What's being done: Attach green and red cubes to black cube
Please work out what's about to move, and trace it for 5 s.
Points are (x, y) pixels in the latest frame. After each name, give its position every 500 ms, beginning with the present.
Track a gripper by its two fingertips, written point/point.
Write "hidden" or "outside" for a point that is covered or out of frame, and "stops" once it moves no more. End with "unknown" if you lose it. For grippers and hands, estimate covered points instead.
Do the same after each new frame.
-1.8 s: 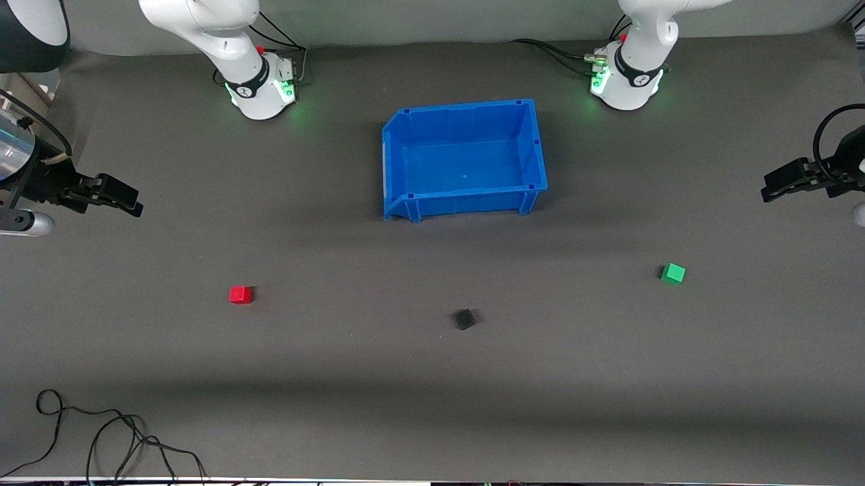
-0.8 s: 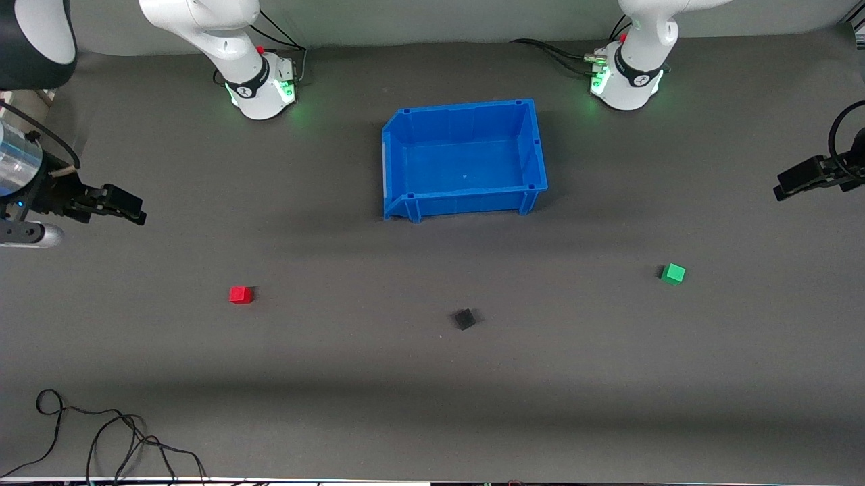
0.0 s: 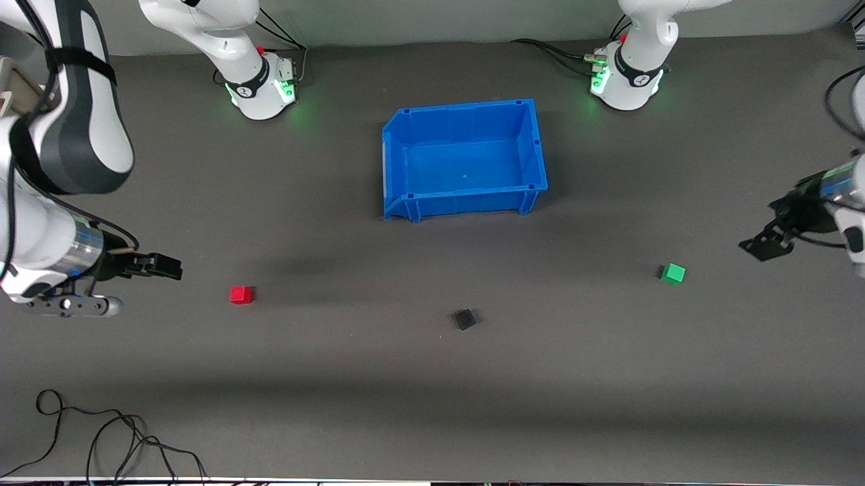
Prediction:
red cube: (241, 294) (241, 294) (241, 294) (241, 294) (241, 294) (241, 294) (241, 294) (243, 293) (245, 292) (265, 293) (333, 298)
green cube: (673, 274) (673, 274) (673, 274) (673, 274) (673, 274) (673, 274) (673, 275) (670, 280) (667, 285) (653, 293) (609, 306)
robot's left gripper: (743, 247)/(771, 210) (716, 274)/(718, 233) (704, 282)/(704, 248) (695, 289)/(692, 257) (680, 289)/(687, 260) (674, 290)/(682, 261) (672, 289)/(681, 262) (675, 286)/(679, 273) (683, 296)/(686, 280) (662, 301)/(663, 285) (651, 315)/(650, 298)
robot's right gripper: (134, 273)/(179, 275) (174, 291)/(214, 292) (204, 304)/(240, 305) (220, 311)/(254, 311) (225, 308)/(259, 309) (228, 307)/(261, 307) (228, 303)/(260, 304) (237, 303)/(255, 303) (237, 303)/(251, 303) (251, 295)/(261, 305) (323, 292)/(328, 307)

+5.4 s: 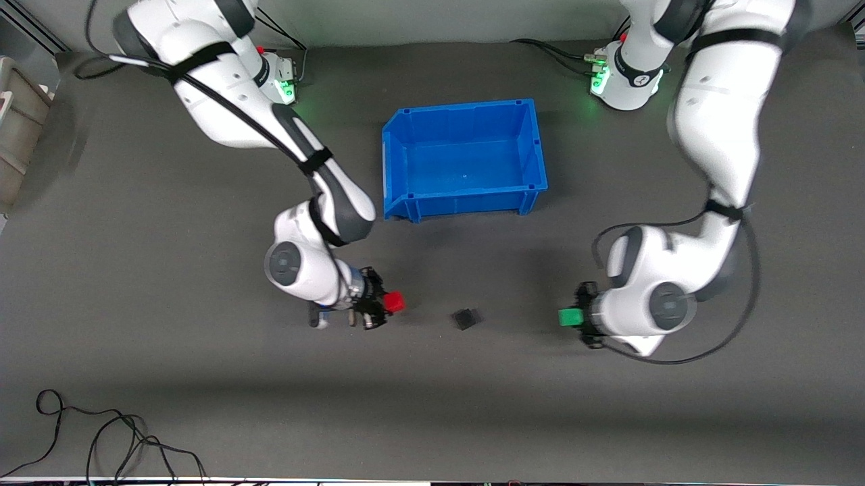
red cube: (393, 302) (405, 308) (398, 315) (403, 315) (415, 316) (423, 315) (431, 314) (438, 313) stops
green cube: (570, 317) (520, 323) (495, 315) (488, 312) (478, 313) (475, 311) (473, 309) stops
robot's left gripper: (576, 325)/(574, 309) (524, 329)/(520, 314) (499, 319)/(494, 304) (495, 316)/(489, 302) (484, 317)/(478, 303) (481, 314)/(475, 300) (481, 314)/(475, 300) (475, 311)/(471, 297) (475, 311)/(471, 296) (477, 325)/(471, 297) (539, 341)/(535, 297)
robot's right gripper: (388, 298)/(390, 314) (402, 304)/(403, 319) (392, 311)/(391, 327) (399, 310)/(398, 326) (412, 312)/(412, 328) (433, 308)/(432, 323) (436, 304)/(435, 319) (434, 310)/(432, 325) (435, 309)/(433, 326) (433, 300)/(431, 335) (407, 295)/(412, 332)

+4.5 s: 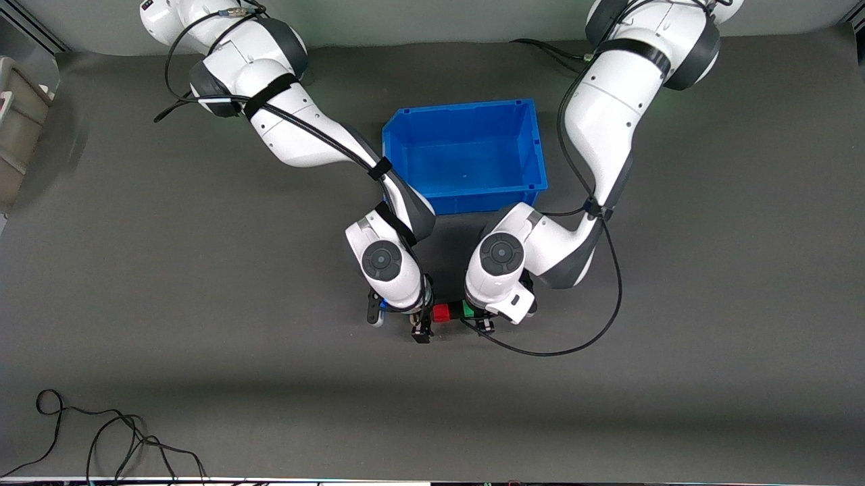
robot's left gripper: (477, 324)/(471, 297) (537, 341)/(533, 297) (686, 308)/(706, 263) (810, 240)/(861, 219) (814, 187)/outside (802, 167)/outside (789, 170)/(853, 169) (777, 174)/(843, 176) (768, 174)/(833, 177) (762, 179)/(823, 181) (757, 184)/(820, 188)
robot's right gripper: (433, 300)/(431, 335) (408, 295)/(413, 332) (284, 246)/(315, 278) (127, 220)/(170, 230) (111, 223)/(155, 230) (116, 229)/(161, 235) (98, 218)/(141, 219) (75, 200)/(119, 199) (81, 185)/(134, 183) stops

